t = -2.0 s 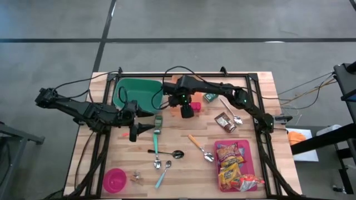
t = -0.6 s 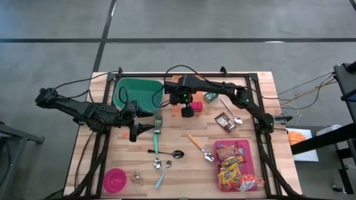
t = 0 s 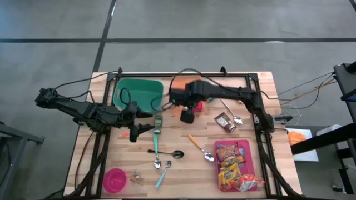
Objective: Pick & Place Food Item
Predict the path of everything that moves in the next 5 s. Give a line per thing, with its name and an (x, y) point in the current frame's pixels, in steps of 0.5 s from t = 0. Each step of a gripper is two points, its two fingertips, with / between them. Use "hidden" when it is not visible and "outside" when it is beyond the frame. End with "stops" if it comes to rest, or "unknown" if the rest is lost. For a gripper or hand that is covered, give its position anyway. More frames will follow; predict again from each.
robot's left gripper: (153, 116)/(154, 127) (152, 117)/(154, 128) (153, 115)/(156, 126) (153, 133)/(157, 142) (141, 150)/(149, 156) (136, 164)/(144, 173) (131, 167)/(140, 175) (133, 171)/(142, 179) (131, 172)/(140, 180) (132, 173)/(138, 177) (138, 174)/(143, 178)
robot's right gripper: (186, 112)/(189, 101) (193, 128)/(195, 116) (205, 129)/(210, 116) (205, 134)/(209, 122) stops

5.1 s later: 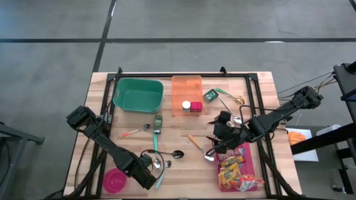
small clear spice jar: hidden hidden (184, 166) (185, 166) (186, 167) (186, 167) (184, 164) (184, 147) (184, 123) hidden hidden
robot's left gripper: (141, 174)/(146, 179) (162, 174)/(164, 180) (184, 164)/(184, 170) (189, 165)/(188, 172) (189, 166)/(187, 173) (188, 166)/(187, 173) (189, 162)/(187, 176) (178, 145)/(177, 161) (162, 128)/(162, 145) (157, 126)/(157, 142) (156, 124)/(157, 140)
robot's right gripper: (207, 137)/(209, 124) (207, 163)/(200, 150) (202, 168)/(195, 157) (191, 173)/(184, 162) (189, 173)/(182, 164) (188, 171)/(184, 166) (187, 168)/(183, 162) (189, 154)/(186, 147) (185, 121)/(184, 114) (182, 99)/(181, 92) (194, 90)/(194, 85)

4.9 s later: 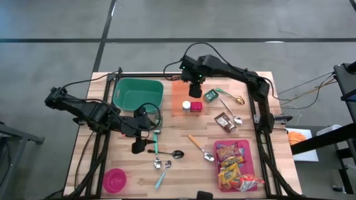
robot's left gripper: (156, 125)/(156, 142) (156, 123)/(157, 139) (155, 123)/(156, 138) (155, 123)/(157, 139) (155, 123)/(157, 139) (155, 123)/(157, 139) (155, 123)/(157, 139) (156, 123)/(157, 139) (156, 123)/(157, 139) (163, 124)/(165, 140) (166, 121)/(168, 138)
robot's right gripper: (192, 88)/(193, 83) (196, 96)/(196, 91) (196, 101)/(196, 96) (196, 103)/(196, 99) (196, 104)/(196, 98) (195, 103)/(196, 97) (196, 103)/(197, 98) (197, 97)/(198, 91) (199, 92)/(200, 87) (205, 103)/(205, 102) (203, 111)/(203, 110)

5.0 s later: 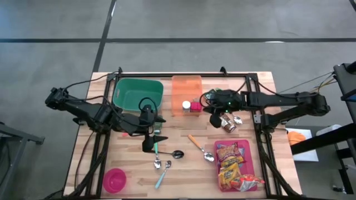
robot's left gripper: (166, 121)/(168, 138) (165, 116)/(169, 131) (164, 116)/(168, 131) (160, 109)/(167, 123) stops
robot's right gripper: (203, 111)/(203, 110) (201, 109)/(202, 109) (216, 108)/(219, 103) (219, 109)/(222, 103) (212, 97)/(217, 93) (210, 96)/(212, 90) (209, 95)/(212, 90) (209, 94)/(211, 88) (208, 99)/(212, 92) (210, 103)/(213, 93) (211, 98)/(212, 86)

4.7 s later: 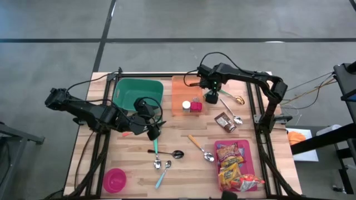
green spice tin: (211, 96) (211, 96) (211, 96) (211, 96) (212, 96) (213, 97) (212, 96) (208, 90) (202, 92) (195, 99) (186, 102)
robot's left gripper: (159, 107)/(166, 121) (159, 107)/(166, 121) (159, 107)/(166, 121) (159, 107)/(166, 121) (159, 107)/(166, 121) (159, 107)/(166, 121) (159, 107)/(166, 121) (158, 104)/(166, 117) (162, 95)/(175, 105) (173, 93)/(186, 102) (182, 97)/(192, 109)
robot's right gripper: (210, 99)/(213, 88) (209, 98)/(209, 86) (210, 102)/(206, 91) (210, 105)/(206, 94) (212, 104)/(208, 94) (211, 104)/(208, 97) (210, 102)/(208, 94) (206, 99)/(209, 91) (199, 87)/(200, 84) (195, 98)/(193, 94) (188, 99)/(186, 94)

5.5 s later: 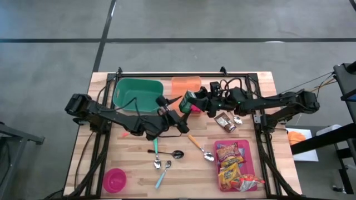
green spice tin: (187, 102) (188, 101) (189, 101) (188, 106) (189, 107) (190, 108) (190, 110) (186, 104) (187, 102) (189, 104) (190, 107)
robot's left gripper: (182, 96)/(192, 109) (185, 99)/(190, 106) (186, 99)/(190, 105) (188, 101)/(195, 111) (190, 104)/(195, 112) (190, 105)/(195, 114) (190, 106)/(195, 119) (186, 104)/(193, 116) (186, 106)/(193, 118) (182, 105)/(190, 117) (186, 109)/(192, 119)
robot's right gripper: (188, 99)/(186, 95) (189, 99)/(187, 95) (189, 101)/(187, 96) (189, 102)/(186, 98) (189, 101)/(186, 97) (189, 102)/(186, 97) (189, 101)/(186, 97) (188, 102)/(186, 97) (189, 100)/(187, 95) (193, 101)/(189, 96) (192, 106)/(188, 100)

